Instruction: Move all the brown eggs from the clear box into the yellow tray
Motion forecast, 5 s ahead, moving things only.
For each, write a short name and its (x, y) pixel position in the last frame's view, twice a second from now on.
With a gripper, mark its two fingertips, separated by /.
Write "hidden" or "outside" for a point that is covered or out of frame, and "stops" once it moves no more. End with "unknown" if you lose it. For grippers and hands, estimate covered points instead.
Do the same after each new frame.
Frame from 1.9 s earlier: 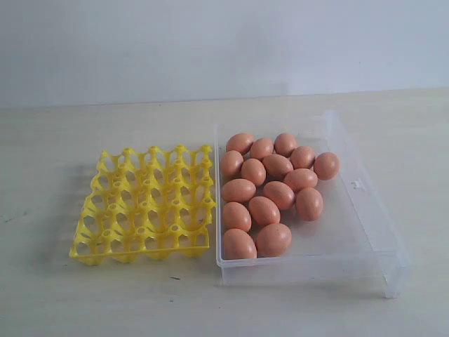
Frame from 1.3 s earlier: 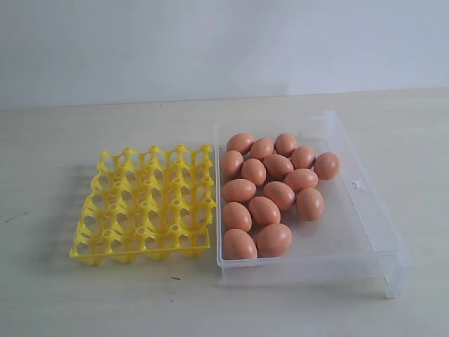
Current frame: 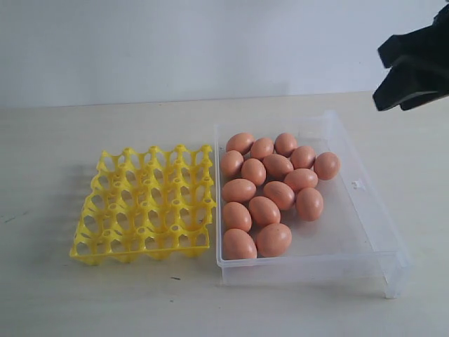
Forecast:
brown egg: (309, 204) (309, 204) (309, 204) (309, 204) (313, 204) (310, 150) (192, 83) (110, 81) (99, 112) (93, 134) (95, 144)
black robot gripper: (377, 110)/(403, 109) (341, 149)/(379, 147) (310, 173)/(355, 171) (303, 194)/(347, 195) (301, 207)/(336, 207) (293, 156)/(325, 155) (180, 89)/(206, 84) (100, 87)/(122, 80) (88, 117)/(112, 111) (80, 138)/(105, 132) (82, 146)/(107, 141)

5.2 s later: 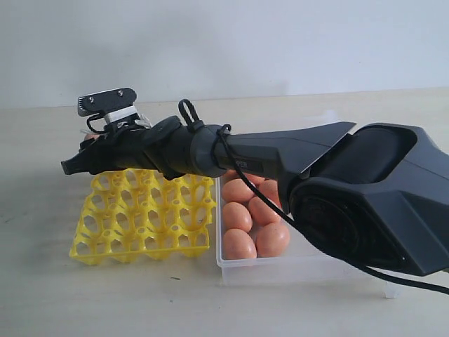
brown egg: (96, 147) (97, 147) (107, 158) stops
brown egg: (265, 211) (265, 211) (265, 211) (265, 211) (265, 211) (265, 211) (265, 211) (265, 212) (266, 212) (265, 191) (248, 143)
black robot gripper: (83, 150)/(108, 145) (83, 149)/(109, 144) (80, 140)/(120, 137) (122, 115)/(156, 111) (236, 120)/(261, 102) (306, 166)/(329, 150) (271, 210)/(302, 201) (258, 217)/(291, 203) (252, 218)/(283, 208) (251, 196)/(281, 187) (233, 144)/(265, 139)

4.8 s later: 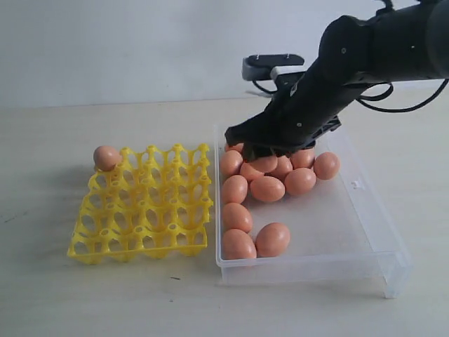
brown egg: (262, 159) (227, 118) (199, 86) hidden hidden hidden (135, 153) stops
brown egg: (267, 189) (265, 197) (263, 202) (265, 200) (266, 196) (266, 196) stops
black robot gripper: (248, 161)/(279, 154) (211, 120)/(243, 115) (173, 90)/(204, 88) (127, 106)/(157, 104) (113, 130)/(142, 128) (113, 145)/(150, 142) (104, 130)/(148, 127) (222, 154)/(247, 138) (248, 183)/(277, 167) (252, 204)/(282, 183) (252, 211)/(279, 190)

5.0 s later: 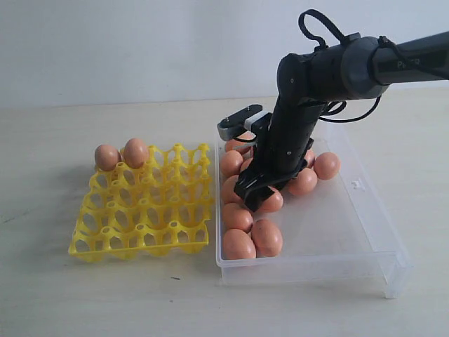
brown egg: (267, 199) (244, 147) (222, 95) (181, 69) hidden hidden hidden hidden (161, 151) stops
black robot gripper: (252, 211)/(279, 190) (228, 153)/(257, 139) (205, 95)/(236, 87) (166, 69)/(196, 65) (152, 80)/(182, 79) (149, 109)/(179, 108) (147, 131)/(176, 130) (141, 139)/(180, 138) (135, 113)/(177, 112) (163, 121)/(200, 120) (239, 189)/(265, 175)

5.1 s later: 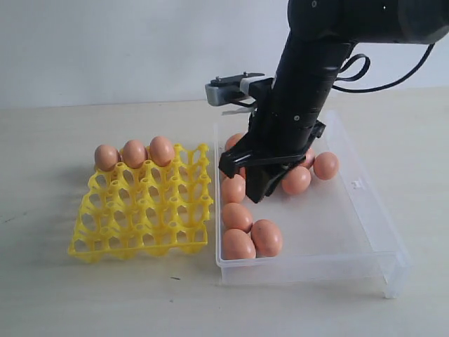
brown egg: (267, 237) (267, 237) (270, 237) (245, 137) hidden (192, 117) hidden hidden (190, 150) stops
black robot gripper: (255, 202)/(278, 186) (247, 225)/(284, 207) (256, 251)/(290, 237) (227, 147)/(261, 138) (184, 116)/(212, 109) (180, 117)/(207, 115) (178, 134)/(205, 133) (177, 127)/(209, 126) (176, 113)/(215, 112) (221, 156)/(252, 143) (245, 214)/(264, 207)

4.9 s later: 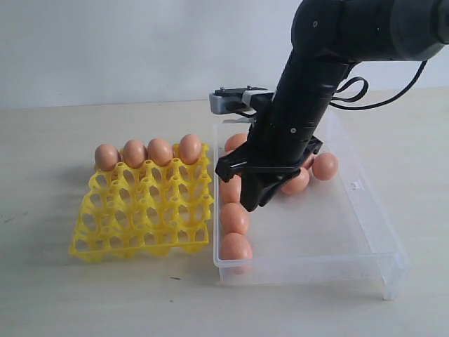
brown egg: (236, 252) (236, 252) (236, 252) (236, 252) (236, 252) (248, 249) (193, 170) (139, 128) (103, 140) (97, 146) (97, 147)
brown egg: (234, 219) (234, 219) (234, 219) (234, 219) (234, 219) (239, 216) (239, 214) (241, 217) (243, 225) (242, 218) (241, 218)
black robot gripper: (248, 211)/(264, 205) (234, 229)/(265, 217) (232, 250)/(263, 240) (228, 245)/(258, 236) (229, 256)/(260, 244) (234, 258)/(264, 249) (177, 179)/(208, 172) (122, 136)/(154, 130) (85, 147)/(119, 141) (79, 153)/(112, 147) (76, 154)/(114, 149)

